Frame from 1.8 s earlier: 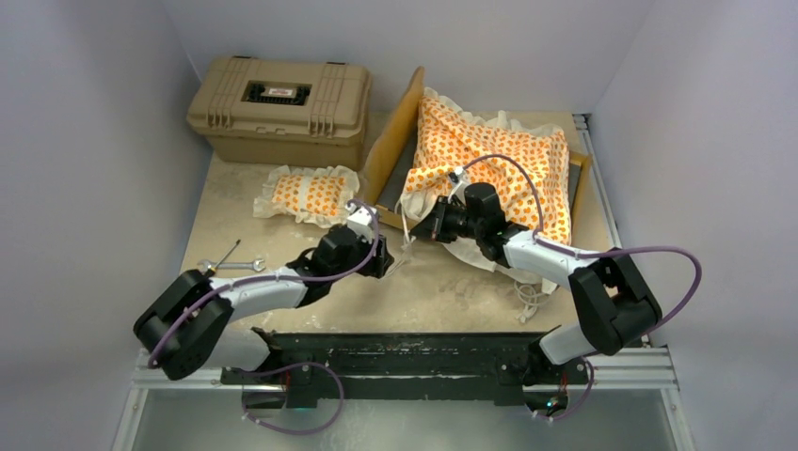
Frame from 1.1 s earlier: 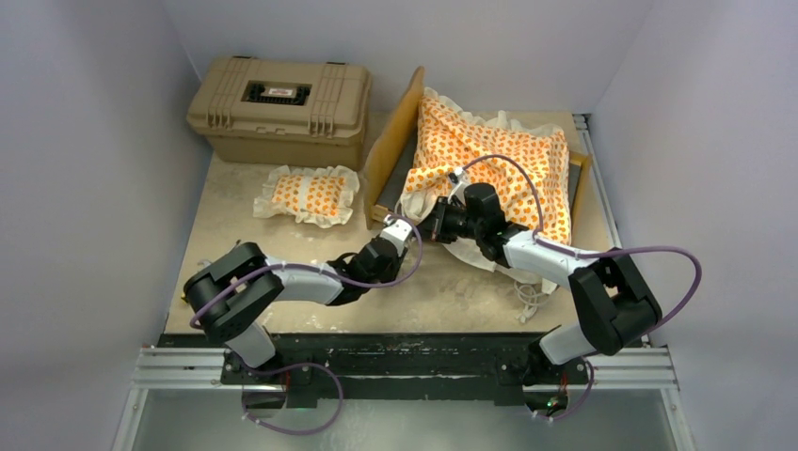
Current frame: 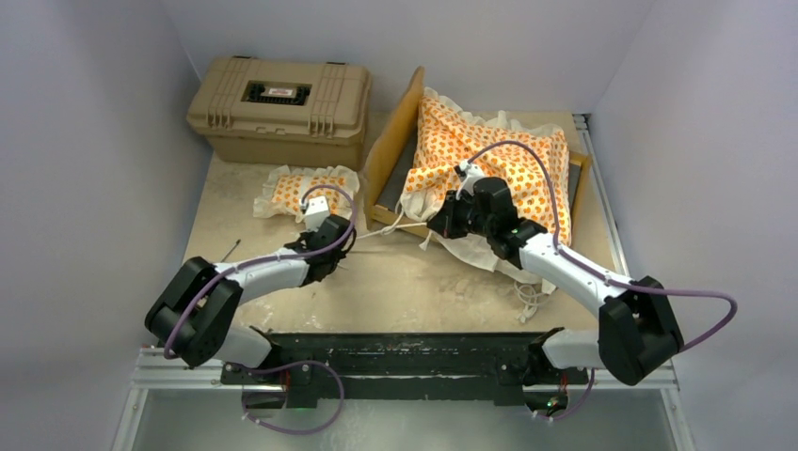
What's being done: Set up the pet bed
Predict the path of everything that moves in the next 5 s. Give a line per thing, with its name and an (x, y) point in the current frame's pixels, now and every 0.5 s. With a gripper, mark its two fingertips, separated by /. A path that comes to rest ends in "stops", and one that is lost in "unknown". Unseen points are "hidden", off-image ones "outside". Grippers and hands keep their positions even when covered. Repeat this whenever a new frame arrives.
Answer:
robot's left gripper: (327, 248)/(328, 248) (317, 224)/(318, 223) (293, 222)/(294, 222) (282, 229)/(283, 228) (280, 216)/(281, 215) (280, 222)/(281, 221) (272, 222)/(273, 221) (268, 225)/(269, 224) (268, 228)/(269, 227) (263, 216)/(274, 206) (277, 207)/(308, 197)
robot's right gripper: (429, 223)/(429, 223) (410, 197)/(410, 197) (387, 201)/(387, 201) (396, 216)/(396, 216) (424, 228)/(424, 228) (435, 181)/(435, 181) (418, 186)/(418, 186) (433, 183)/(433, 183) (430, 176)/(430, 176) (398, 202)/(398, 202) (384, 229)/(406, 217)

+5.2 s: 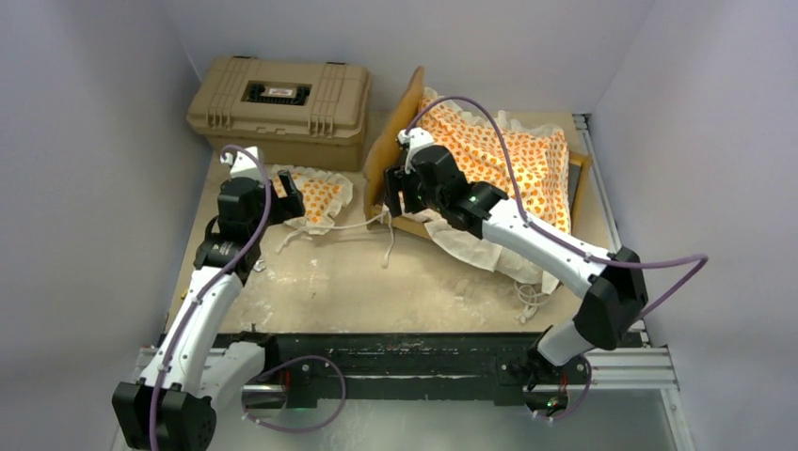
wooden pet bed frame: (475, 182) (475, 182) (475, 182) (474, 181) (473, 181) (475, 178) (481, 172) (485, 173) (513, 183) (511, 175) (509, 169)
large orange-patterned cushion with ties: (484, 188) (481, 187) (479, 186) (476, 185) (474, 185) (475, 181) (481, 172) (486, 174) (518, 186) (513, 177) (510, 171)
robot's left gripper: (266, 201)/(301, 194) (262, 201)/(299, 196) (265, 201)/(301, 196) (306, 197)/(339, 195) (352, 183)/(376, 183) (377, 137)/(386, 138) (368, 121)/(402, 127) (301, 129)/(345, 131) (272, 157)/(318, 157) (273, 161)/(318, 161) (309, 171)/(350, 177)
robot's right gripper: (386, 200)/(411, 191) (388, 203)/(399, 202) (372, 195)/(372, 195) (387, 176)/(415, 173) (458, 181)/(496, 184) (460, 197)/(496, 199) (449, 218)/(477, 213) (448, 221)/(451, 220) (451, 206)/(452, 206) (432, 173)/(436, 172) (438, 161)/(457, 159)

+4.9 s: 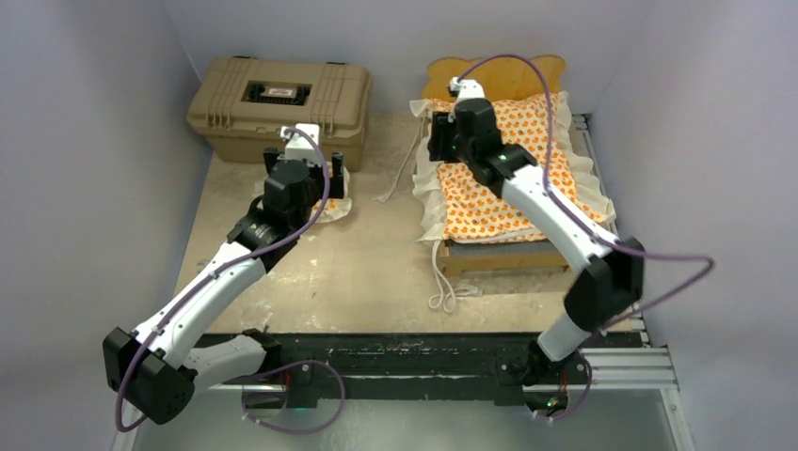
robot's left gripper: (294, 165)/(337, 168) (355, 200)/(386, 207) (373, 230)/(400, 233) (380, 231)/(406, 236) (399, 244)/(419, 248) (418, 249)/(431, 253) (423, 248)/(433, 251) (424, 250)/(430, 252) (396, 248)/(400, 249) (345, 231)/(350, 231) (352, 223)/(368, 225)
robot's right gripper: (430, 146)/(449, 144) (437, 223)/(451, 221) (437, 228)/(449, 227) (445, 227)/(445, 227) (456, 199)/(456, 199) (451, 197)/(451, 197) (450, 199)/(450, 199) (451, 202)/(451, 202) (454, 200)/(454, 200) (448, 201)/(449, 201) (440, 190)/(457, 190)

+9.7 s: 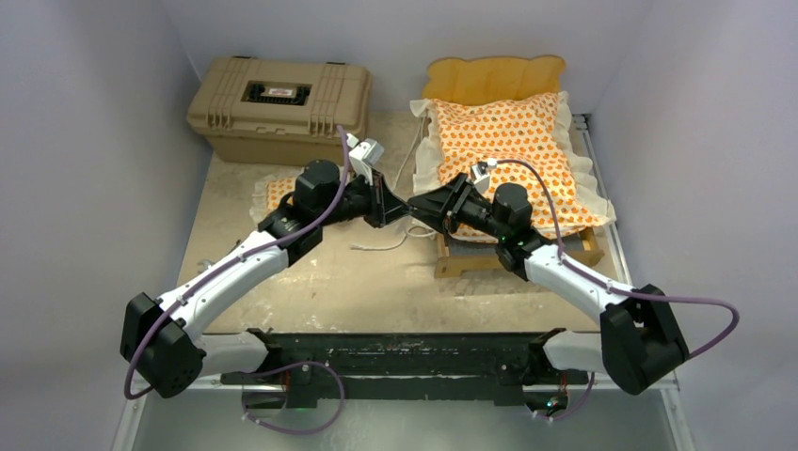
robot's left gripper: (413, 208)/(413, 209) (414, 212)/(415, 212) (408, 213)/(409, 214) (416, 212)/(417, 213) (419, 214)/(420, 215) (408, 213)/(419, 224) (395, 231)/(412, 240) (405, 238)/(422, 246) (408, 242)/(425, 249) (405, 244)/(423, 251) (404, 247)/(421, 253)
robot's right gripper: (409, 200)/(411, 211) (409, 202)/(410, 209) (410, 207)/(412, 218) (409, 200)/(410, 214) (409, 203)/(409, 208) (412, 178)/(412, 178) (462, 146)/(462, 146) (454, 192)/(454, 192) (450, 207)/(450, 207) (449, 227)/(450, 227) (447, 219)/(447, 219)

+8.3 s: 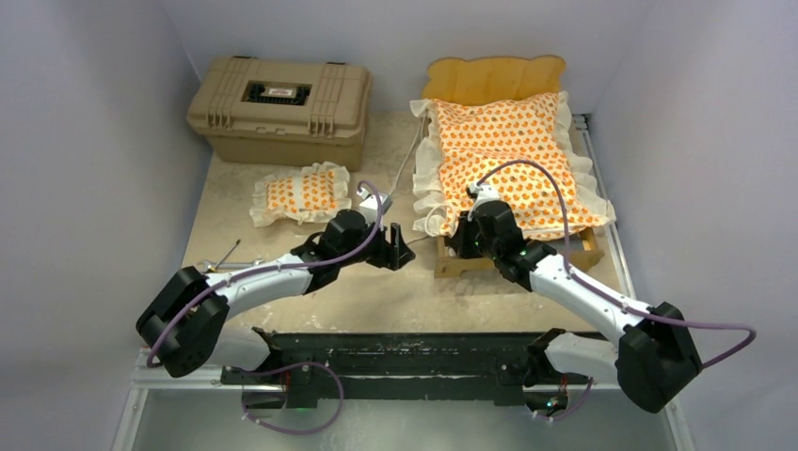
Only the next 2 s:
robot's left gripper: (396, 248)/(414, 255) (396, 248)/(414, 255) (404, 224)/(422, 234) (409, 216)/(430, 235) (410, 216)/(432, 232)
robot's right gripper: (451, 241)/(452, 241) (450, 227)/(450, 227) (428, 200)/(428, 200) (419, 201)/(419, 201) (420, 197)/(420, 197)

